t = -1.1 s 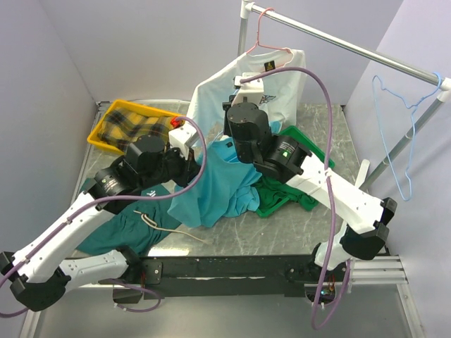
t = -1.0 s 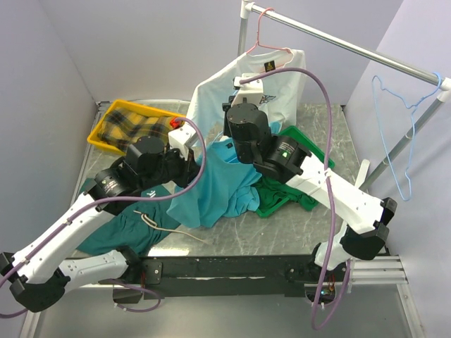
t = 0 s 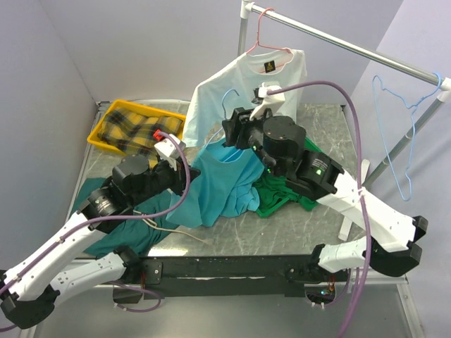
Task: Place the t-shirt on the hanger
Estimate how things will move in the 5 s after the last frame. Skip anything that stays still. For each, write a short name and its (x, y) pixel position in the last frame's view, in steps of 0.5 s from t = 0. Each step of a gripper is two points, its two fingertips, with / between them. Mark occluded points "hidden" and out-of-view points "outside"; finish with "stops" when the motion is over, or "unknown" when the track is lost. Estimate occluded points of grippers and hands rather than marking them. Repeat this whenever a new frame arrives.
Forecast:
turquoise t-shirt: (220, 177) (221, 173) (217, 157) (208, 125) (212, 112) (213, 106) (214, 103) (224, 116) (235, 128) (243, 120) (246, 108)
light blue wire hanger: (229, 130) (227, 127) (218, 104) (202, 58) (208, 41) (205, 39) (201, 47) (226, 64) (251, 81) (250, 70) (251, 52)
robot's left gripper: (199, 171)/(200, 171) (197, 169)/(198, 170) (182, 158)/(182, 158) (163, 121)/(163, 121) (170, 106)/(170, 106) (168, 104)/(168, 105) (162, 115)/(162, 116) (203, 134)/(203, 135) (215, 128)/(215, 128) (218, 117)/(218, 117) (220, 102)/(220, 102)
robot's right gripper: (223, 121)/(240, 118) (228, 130)/(256, 124) (246, 160)/(270, 157) (251, 179)/(272, 181) (224, 192)/(242, 186) (198, 189)/(215, 183) (231, 138)/(250, 141) (237, 121)/(254, 124) (237, 141)/(257, 144) (245, 169)/(263, 172) (254, 190)/(272, 195)

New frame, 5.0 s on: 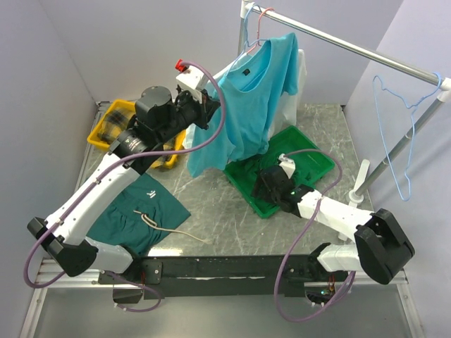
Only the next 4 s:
turquoise t-shirt: (247, 107) (249, 108) (253, 107) (259, 111) (263, 112) stops
light blue wire hanger: (252, 51) (261, 51) (268, 51) (279, 56) (282, 58) (285, 59) stops
green plastic tray: (279, 171) (271, 189) (255, 211) (252, 214) stops
crumpled green garment: (276, 183) (272, 198) (259, 219) (258, 223) stops
robot's left gripper: (220, 101)/(220, 102) (223, 101)/(223, 101) (232, 95)/(232, 95) (241, 98)/(241, 99) (252, 93)/(253, 94) (248, 92)/(258, 99) (229, 90)/(251, 104) (198, 134)/(219, 141) (187, 190)/(209, 194)
robot's right gripper: (254, 191)/(272, 197) (248, 214)/(268, 218) (231, 240)/(251, 243) (230, 241)/(251, 242) (230, 239)/(251, 240) (230, 238)/(251, 239) (229, 225)/(252, 227) (245, 204)/(267, 206) (257, 185)/(278, 188)

